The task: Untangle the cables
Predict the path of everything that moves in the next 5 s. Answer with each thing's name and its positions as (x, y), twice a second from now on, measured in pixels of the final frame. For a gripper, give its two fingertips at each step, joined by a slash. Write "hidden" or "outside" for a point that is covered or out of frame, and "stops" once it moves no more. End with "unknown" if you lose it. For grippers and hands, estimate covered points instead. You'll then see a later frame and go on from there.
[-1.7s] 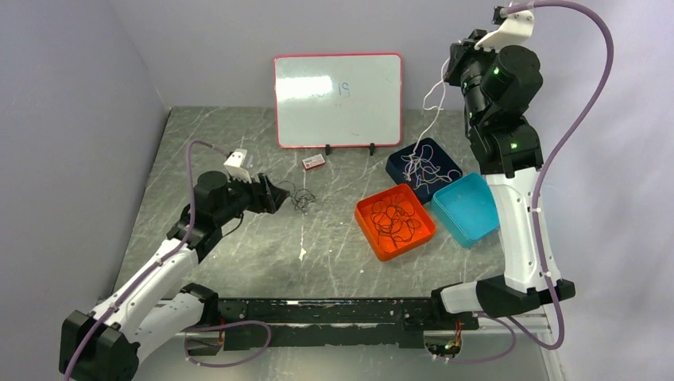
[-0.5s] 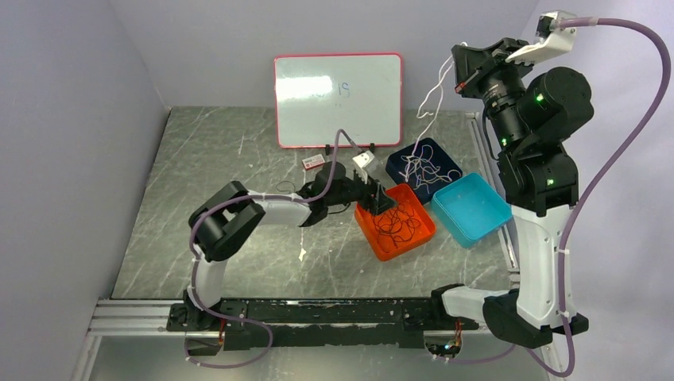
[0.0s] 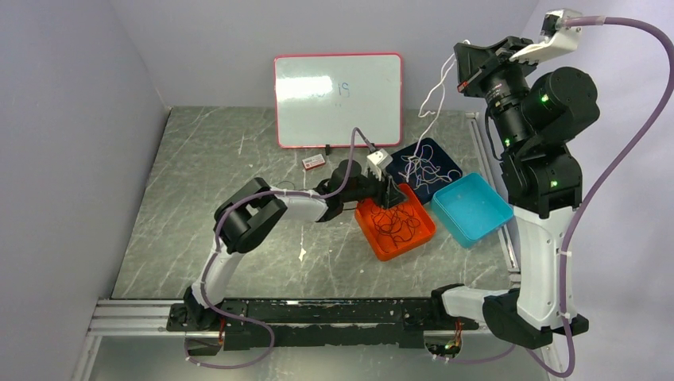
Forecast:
white cable: (435, 100) (441, 95) (477, 94) (473, 88) (447, 101) (439, 108) (445, 118) (438, 135) (431, 152) (426, 161) (422, 168)
robot's left gripper: (403, 194)/(410, 201) (406, 202)/(406, 202) (403, 209)/(403, 209) (395, 220)/(401, 226) (383, 196)/(394, 206) (327, 176)/(341, 182) (308, 179)/(323, 186) (304, 184)/(319, 190) (302, 185)/(317, 191) (300, 188)/(316, 194) (299, 190)/(315, 196)
robot's right gripper: (460, 44)/(460, 44) (472, 37)/(472, 37) (536, 8)/(537, 8) (502, 23)/(502, 23) (478, 37)/(478, 37) (460, 59)/(460, 59) (467, 63)/(467, 63) (457, 95)/(458, 95) (448, 110)/(448, 110) (431, 143)/(431, 143) (423, 157)/(423, 157)

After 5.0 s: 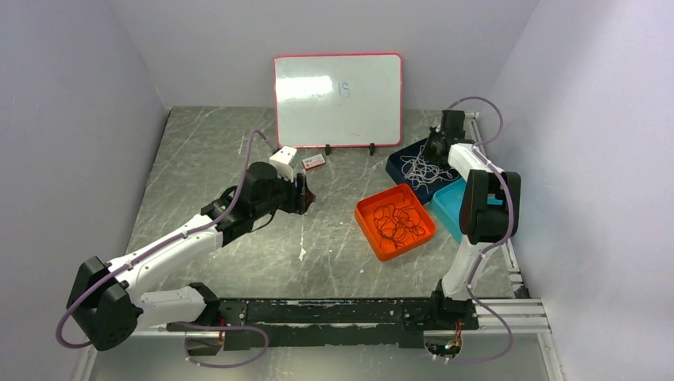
thin black cable: hidden hidden hidden hidden hidden (299, 198) (304, 190) (309, 182) (313, 173) (307, 176) (300, 179)
robot's left gripper: (299, 190)/(315, 196) (299, 190)/(314, 195) (299, 190)/(314, 196) (289, 187)/(305, 190) (264, 183)/(283, 185) (263, 186)/(281, 187) (262, 189)/(281, 190) (260, 190)/(279, 191) (260, 177)/(282, 184) (282, 172)/(300, 183) (295, 164)/(307, 171)
robot's right gripper: (423, 156)/(423, 156) (420, 163)/(422, 164) (424, 147)/(436, 151) (413, 131)/(427, 135) (335, 177)/(344, 170) (312, 202)/(319, 191) (307, 200)/(309, 196) (308, 188)/(308, 188) (312, 160)/(312, 160) (301, 164)/(301, 164) (303, 163)/(303, 163)

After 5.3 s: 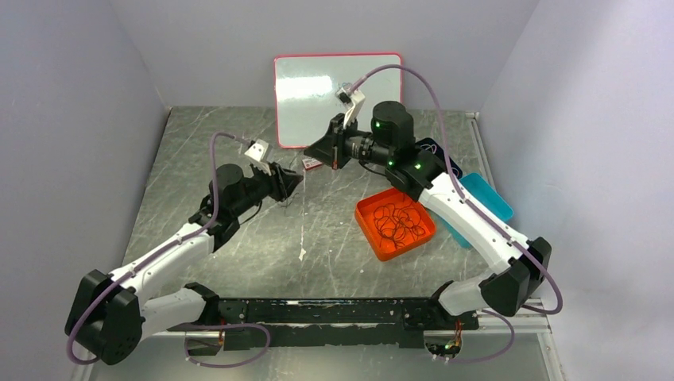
thin black cable: (295, 181) (300, 162) (307, 146) (331, 140) (362, 138) (378, 141) (375, 145) (395, 125) (384, 113) (377, 100) (388, 88)
robot's left gripper: (296, 172)/(302, 176) (293, 189)/(299, 191) (289, 198)/(295, 200) (286, 201)/(291, 202) (280, 204)/(285, 205) (266, 207)/(270, 207) (259, 203)/(266, 201) (249, 203)/(274, 198) (248, 199)/(270, 195) (240, 191)/(264, 186) (238, 191)/(262, 187)
robot's right gripper: (305, 151)/(305, 151) (314, 120)/(314, 120) (348, 78)/(348, 78) (406, 61)/(406, 61) (462, 58)/(462, 58) (511, 68)/(511, 68) (500, 70)/(500, 70) (449, 71)/(449, 71) (374, 85)/(374, 85) (373, 67)/(373, 67) (409, 8)/(409, 8)

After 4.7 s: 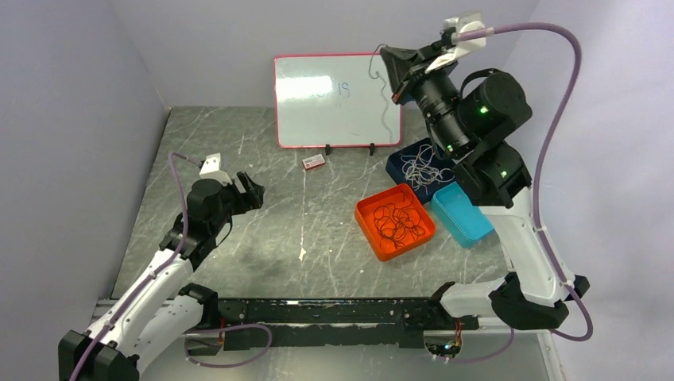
thin black cable: (381, 93) (392, 85) (404, 80) (437, 82) (455, 84) (451, 87) (428, 110) (405, 134) (376, 154) (358, 172) (354, 180)
robot's left gripper: (239, 191)/(262, 187) (240, 191)/(265, 188) (287, 162)/(308, 171) (398, 155)/(412, 171) (439, 162)/(450, 179) (449, 177)/(453, 184) (441, 161)/(441, 161) (430, 123)/(430, 124) (426, 126)/(426, 127) (417, 135)/(417, 135) (406, 136)/(406, 137)
robot's right gripper: (383, 48)/(383, 48) (408, 4)/(408, 4) (406, 3)/(406, 3) (465, 3)/(465, 3) (498, 6)/(498, 6) (487, 14)/(487, 14) (472, 70)/(472, 70) (446, 107)/(446, 107) (389, 139)/(389, 139) (357, 156)/(357, 156) (340, 202)/(352, 190)

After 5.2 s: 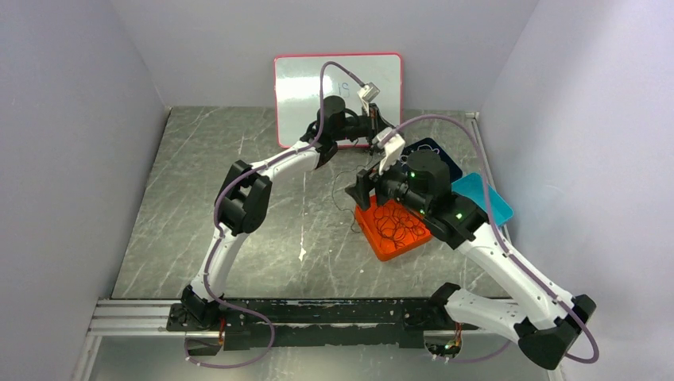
thin black cable: (353, 183) (353, 183) (353, 183) (353, 183) (322, 168) (293, 159) (287, 183) (284, 190) (281, 201) (278, 207) (277, 211)
robot's left gripper: (405, 138)/(405, 138) (403, 139)/(403, 140) (403, 141)/(403, 141) (404, 140)/(405, 141) (382, 106)/(382, 107) (330, 105)/(331, 105) (317, 126)/(318, 126) (300, 145)/(303, 146) (257, 152)/(286, 167) (216, 167)/(251, 171) (218, 180)/(250, 183)
robot's right gripper: (346, 188)/(366, 172) (427, 165)/(450, 172) (430, 167)/(445, 174) (428, 168)/(432, 170) (439, 168)/(439, 168) (442, 171)/(442, 171) (433, 165)/(448, 173) (434, 155)/(451, 163) (371, 163)/(388, 163) (301, 188)/(320, 179) (280, 201)/(300, 192)

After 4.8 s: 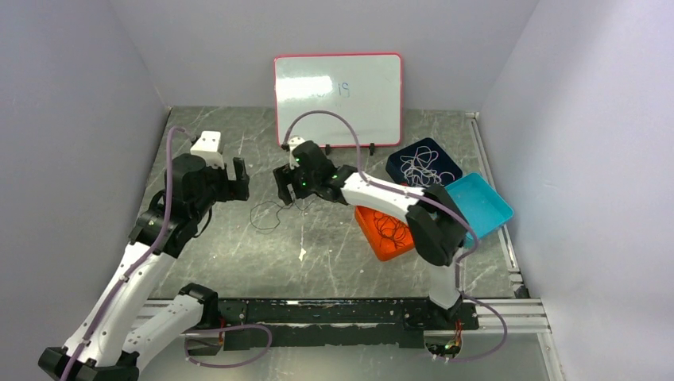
thin black cable: (277, 211) (277, 211) (279, 212) (287, 212) (360, 191) (436, 183) hidden (483, 201) (471, 203) (466, 203) (464, 204)
robot's left gripper: (214, 173)/(248, 176) (220, 182)/(252, 185) (219, 188)/(251, 191) (220, 187)/(252, 190) (222, 183)/(254, 187) (227, 182)/(258, 185) (231, 181)/(261, 185) (237, 180)/(265, 184) (241, 173)/(268, 177) stops
robot's right gripper: (280, 196)/(300, 185) (286, 202)/(304, 196) (292, 200)/(297, 198) (293, 183)/(293, 183) (357, 147)/(357, 147) (449, 126)/(449, 126) (494, 150)/(494, 150) (513, 167)/(513, 167) (508, 186)/(508, 186) (500, 190)/(500, 190) (495, 197)/(495, 197)

